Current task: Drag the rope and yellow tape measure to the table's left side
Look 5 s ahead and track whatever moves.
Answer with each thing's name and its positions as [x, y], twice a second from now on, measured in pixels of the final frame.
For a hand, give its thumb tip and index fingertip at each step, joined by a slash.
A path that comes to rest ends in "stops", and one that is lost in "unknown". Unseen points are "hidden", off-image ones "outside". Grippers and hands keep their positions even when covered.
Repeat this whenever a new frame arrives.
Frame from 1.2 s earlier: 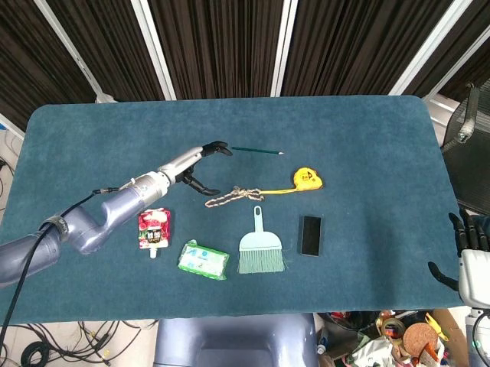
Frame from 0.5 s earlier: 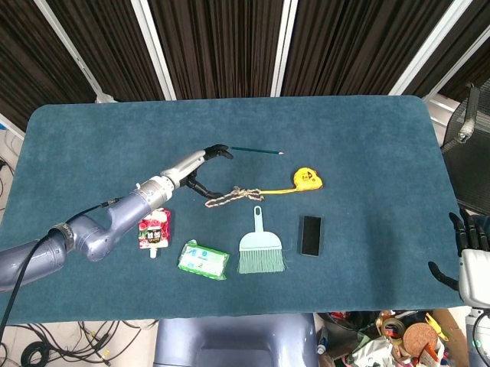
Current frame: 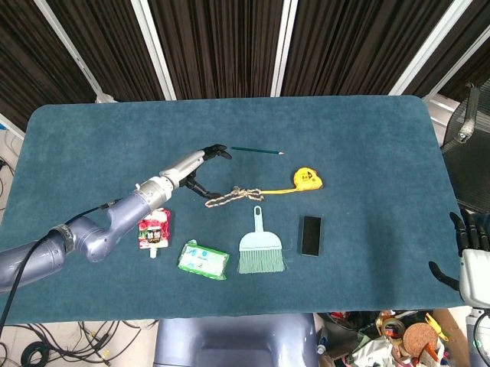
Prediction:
knotted braided rope: [236, 196] [236, 196] [236, 196] [236, 196] [236, 196] [236, 196] [236, 196] [236, 196] [236, 196] [234, 196] [228, 189]
left robot hand: [222, 196]/[231, 158] [191, 192]/[202, 156] [180, 208]/[185, 181] [190, 212]/[194, 191] [202, 208]/[204, 191] [206, 208]/[209, 194] [208, 208]/[211, 197] [208, 207]/[211, 199] [207, 206]/[210, 201] [204, 203]/[206, 199] [198, 192]/[200, 188]

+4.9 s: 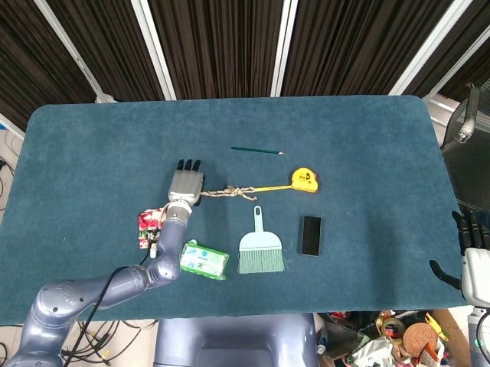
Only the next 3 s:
yellow tape measure: [302, 181] [289, 179] [241, 170] [186, 166] [156, 171] [147, 174] [147, 174]
knotted braided rope: [230, 192] [214, 178] [166, 172] [109, 181] [77, 193] [94, 191] [127, 196]
left robot hand: [201, 196]/[202, 192] [183, 178]/[184, 173] [133, 171]/[134, 167] [75, 185]/[77, 180] [43, 199]/[43, 195] [74, 187]/[75, 183] [110, 188]/[115, 156]

